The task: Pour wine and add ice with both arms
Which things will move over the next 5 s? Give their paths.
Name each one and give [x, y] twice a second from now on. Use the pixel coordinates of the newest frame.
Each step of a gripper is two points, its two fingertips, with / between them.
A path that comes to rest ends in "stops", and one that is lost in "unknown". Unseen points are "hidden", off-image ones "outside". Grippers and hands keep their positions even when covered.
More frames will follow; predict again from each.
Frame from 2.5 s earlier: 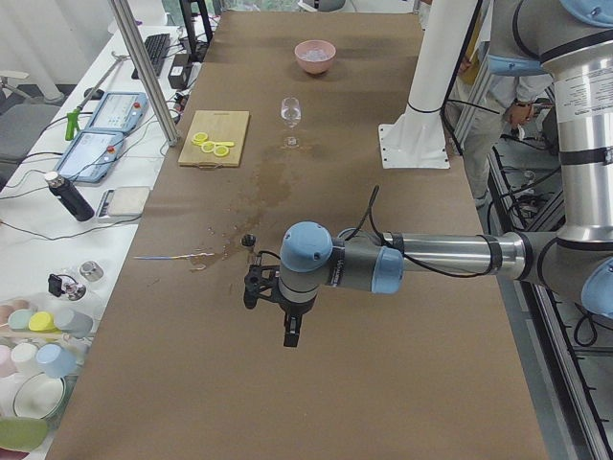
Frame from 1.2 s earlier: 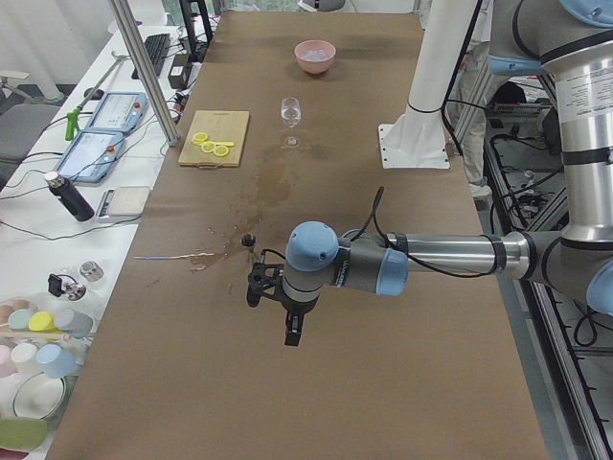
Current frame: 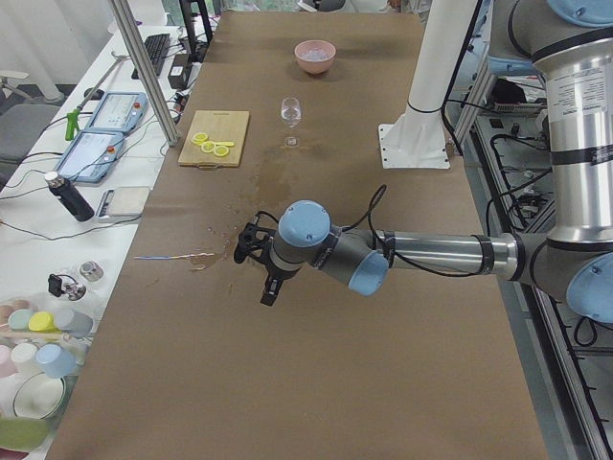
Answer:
robot's left gripper: [267, 298]/[278, 266] [244, 291]/[261, 261] [227, 280]/[246, 253] [232, 266]/[251, 244] [236, 255]/[256, 235] [246, 260]/[265, 241] [251, 262]/[269, 242] [253, 262]/[267, 241] [247, 260]/[261, 239] stops

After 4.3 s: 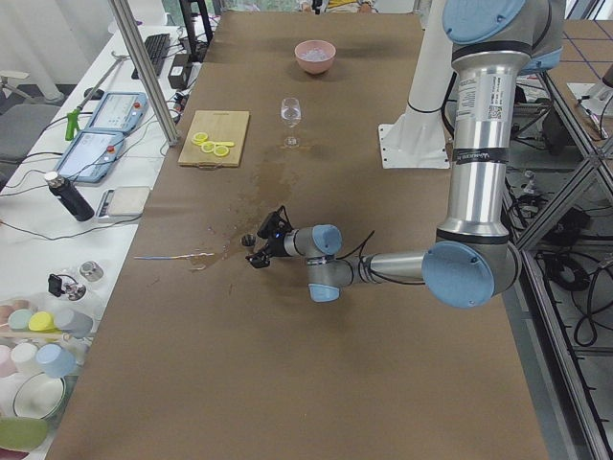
steel jigger: [250, 249] [250, 249] [250, 249] [250, 249] [249, 248] [247, 247] [246, 241] [246, 214] [248, 186] [251, 163] [249, 150]
robot's left gripper: [247, 258]/[261, 238] [248, 259]/[261, 239] [247, 260]/[258, 239] [244, 262]/[254, 241] [241, 261]/[249, 243] [242, 257]/[247, 246] [245, 252]/[247, 246] [244, 226]/[247, 221] [247, 190]/[251, 185] [250, 170]/[254, 165] [246, 153]/[251, 149]

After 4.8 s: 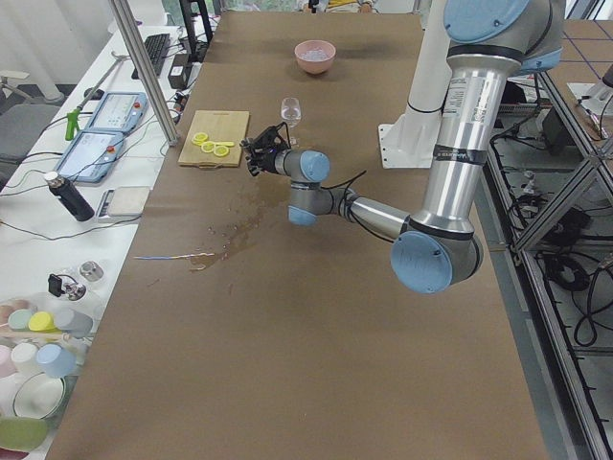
steel jigger: [249, 153] [249, 142] [250, 132] [263, 122] [273, 113] [276, 106] [280, 104] stops
robot's left gripper: [248, 159]/[252, 155] [246, 139]/[251, 136] [248, 138]/[252, 135] [257, 127]/[261, 125] [267, 116]/[270, 115] [269, 108]/[273, 108] [272, 106]/[276, 107] [272, 107]/[275, 110] [270, 106]/[273, 109] [268, 105]/[271, 109] [273, 104]/[275, 108]

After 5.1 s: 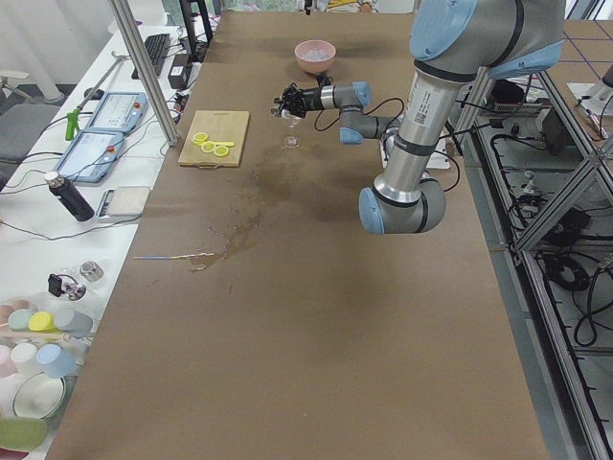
steel jigger: [283, 102] [283, 95] [283, 88] [274, 99] [255, 127] [234, 165] [212, 211] [204, 234] [204, 245] [204, 254] [205, 257]
robot's left gripper: [274, 102]/[276, 107] [276, 100]/[278, 105] [276, 87]/[278, 91] [267, 99]/[269, 100] [250, 129]/[252, 126] [222, 174]/[224, 170] [204, 221]/[205, 217] [201, 249]/[202, 244] [201, 257]/[202, 252] [202, 261]/[203, 255] [203, 265]/[206, 254]
robot's right gripper: [308, 16]/[307, 11] [308, 16]/[306, 12] [305, 15]/[304, 11] [300, 14]/[298, 9] [295, 21]/[292, 14] [297, 34]/[295, 28] [301, 38]/[298, 32] stops

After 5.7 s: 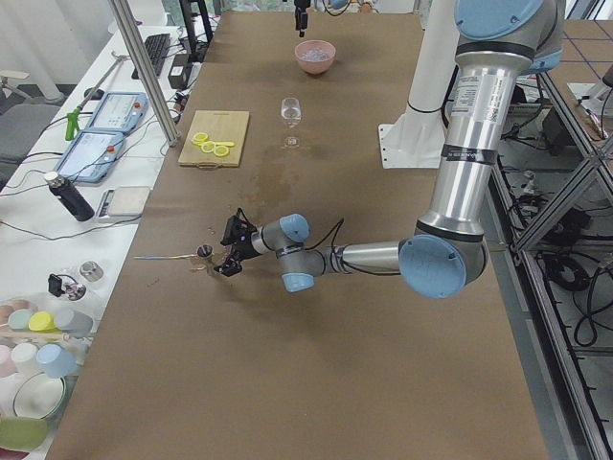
clear ice cube: [315, 54] [315, 54] [315, 54] [315, 54] [315, 54] [315, 54] [315, 54] [315, 54] [312, 55] [303, 62] [300, 75]
robot's left gripper: [216, 269]/[222, 245] [226, 278]/[232, 251] [229, 285]/[237, 255] [243, 291]/[251, 260] [247, 309]/[259, 279] [247, 304]/[259, 274] [246, 305]/[259, 274] [245, 306]/[258, 275] [252, 308]/[264, 277] [253, 305]/[265, 274] [260, 311]/[269, 279]
robot's right gripper: [301, 38]/[298, 32] [302, 39]/[299, 32] [304, 43]/[301, 35] [309, 50]/[305, 41] [312, 54]/[308, 46] [316, 57]/[313, 49] [318, 59]/[315, 53] [317, 58]/[316, 56] [312, 55]/[311, 53] [304, 65]/[303, 63] [304, 84]/[304, 82]

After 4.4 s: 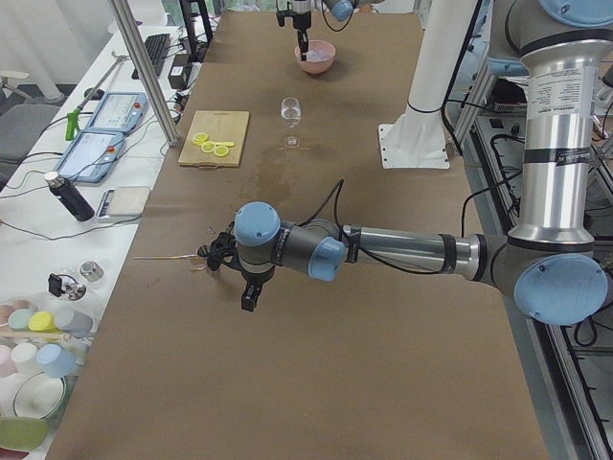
clear ice cube: [304, 60] [300, 73] [297, 85] [294, 97] [293, 105] [292, 112] [291, 119] stops
robot's left gripper: [252, 305]/[264, 274] [259, 310]/[269, 278] [263, 314]/[272, 282] [264, 315]/[272, 283] [264, 315]/[273, 283] [264, 315]/[273, 283] [262, 315]/[271, 283] [265, 320]/[273, 288] [272, 327]/[281, 295] [282, 350]/[291, 317] [275, 341]/[282, 308]
robot's right gripper: [304, 62]/[303, 59] [305, 82]/[305, 79] [298, 94]/[298, 92] [294, 98]/[294, 95] [291, 101]/[291, 97] [287, 94]/[288, 85] [284, 59]/[283, 52] [284, 27]/[282, 20] [297, 15]/[295, 7] stops

